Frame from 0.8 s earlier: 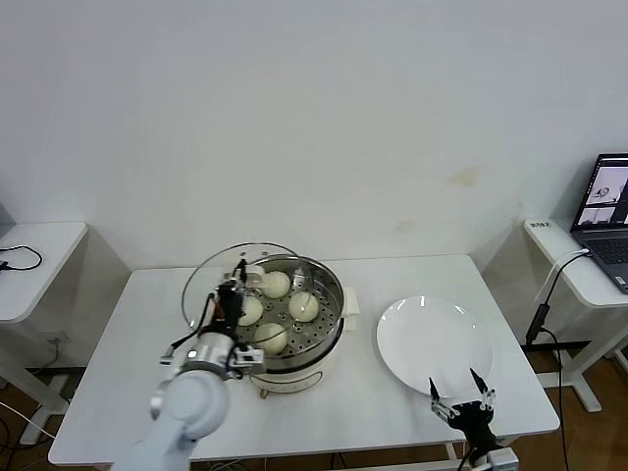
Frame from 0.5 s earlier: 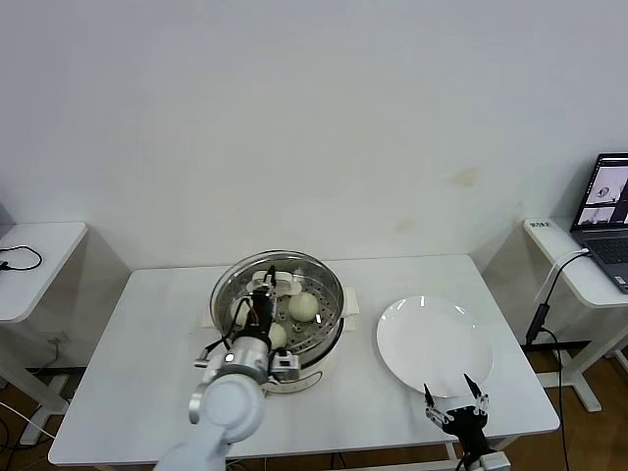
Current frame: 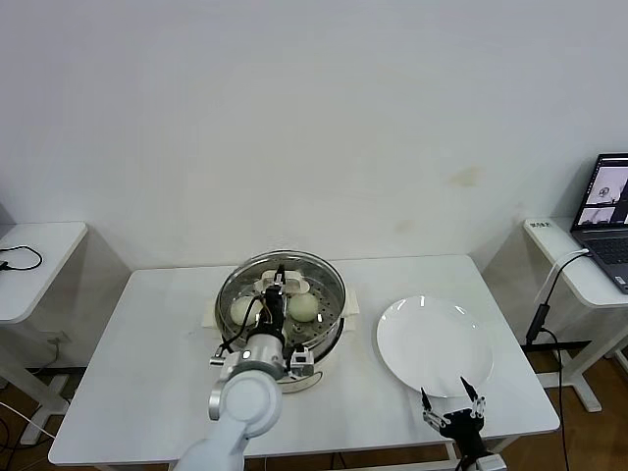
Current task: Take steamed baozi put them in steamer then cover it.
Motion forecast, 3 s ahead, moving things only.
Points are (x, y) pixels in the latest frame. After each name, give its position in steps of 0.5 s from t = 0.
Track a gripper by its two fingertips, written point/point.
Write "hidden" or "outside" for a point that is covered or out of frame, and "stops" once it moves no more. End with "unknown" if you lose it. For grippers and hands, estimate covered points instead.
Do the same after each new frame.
robot's left gripper: (282, 265)/(282, 268) (280, 270)/(281, 272) (280, 272)/(280, 274) (279, 271)/(281, 278) (266, 266)/(274, 290) (226, 293)/(256, 319) (144, 353)/(194, 358)
robot's right gripper: (460, 379)/(422, 388) (457, 381)/(420, 391) (456, 381)/(419, 391) (454, 382)/(417, 393) (453, 384)/(416, 395) (454, 386)/(417, 398) (453, 390)/(415, 402)

